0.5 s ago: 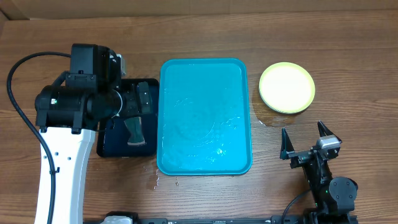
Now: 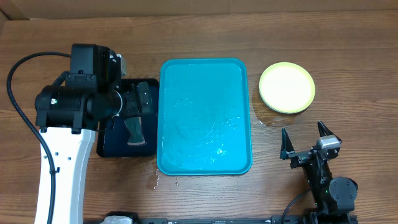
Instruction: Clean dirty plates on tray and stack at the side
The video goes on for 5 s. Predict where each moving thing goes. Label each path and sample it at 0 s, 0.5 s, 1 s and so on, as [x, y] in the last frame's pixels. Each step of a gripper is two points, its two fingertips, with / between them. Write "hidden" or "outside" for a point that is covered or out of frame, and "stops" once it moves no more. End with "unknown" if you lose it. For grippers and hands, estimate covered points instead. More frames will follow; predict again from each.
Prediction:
robot's left gripper: [114, 106]/[150, 100] [93, 117]/[134, 111] [63, 149]/[106, 138] [49, 141]/[96, 136] [53, 134]/[99, 134] [86, 124]/[121, 121] [102, 132]/[132, 126] [103, 135]/[134, 129] stops

